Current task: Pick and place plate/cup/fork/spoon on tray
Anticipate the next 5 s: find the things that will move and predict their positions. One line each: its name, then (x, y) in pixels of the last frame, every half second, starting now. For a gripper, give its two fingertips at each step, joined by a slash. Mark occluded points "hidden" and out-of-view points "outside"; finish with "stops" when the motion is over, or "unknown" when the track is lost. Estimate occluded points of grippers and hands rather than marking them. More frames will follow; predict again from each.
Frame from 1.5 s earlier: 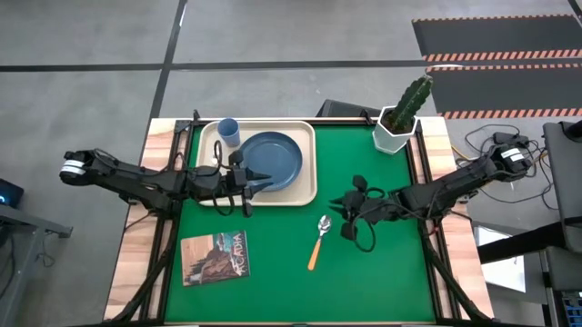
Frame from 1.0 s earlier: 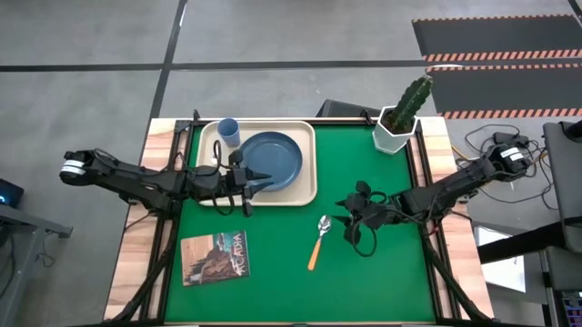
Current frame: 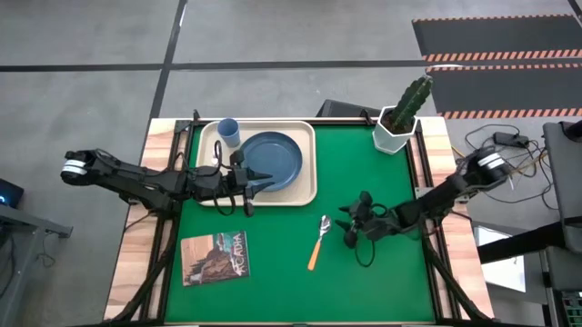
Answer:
spoon with orange handle: (319, 242) (323, 240) (327, 239) (327, 239) (327, 239) (327, 239) (328, 236) (327, 212) (321, 174) (312, 155) (310, 155)
robot's right gripper: (330, 224)/(334, 214) (319, 227)/(324, 217) (319, 221)/(322, 216) (324, 227)/(326, 219) (325, 247)/(329, 239) (318, 250)/(323, 244) (321, 245)/(322, 243) (324, 217)/(326, 216) (315, 164)/(316, 163) (306, 153)/(308, 153) (303, 153)/(306, 153)

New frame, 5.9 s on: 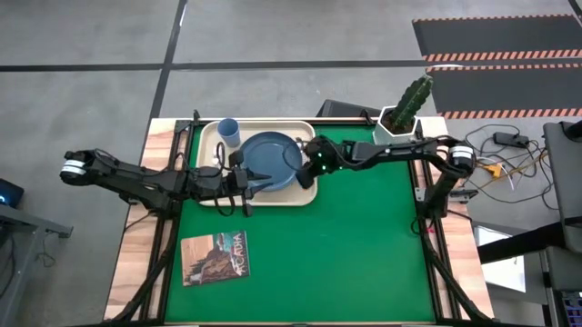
robot's left gripper: (271, 178)/(272, 182) (251, 188)/(251, 190) (234, 191)/(234, 191) (228, 190)/(228, 190) (229, 191)/(229, 192) (231, 192)/(231, 192) (234, 195)/(234, 195) (237, 197)/(237, 197) (238, 200)/(238, 200) stops
robot's right gripper: (296, 167)/(297, 166) (313, 183)/(313, 182) (340, 191)/(340, 189) (358, 190)/(358, 188) (368, 188)/(368, 188) (377, 196)/(377, 196) (380, 202)/(380, 202) stops

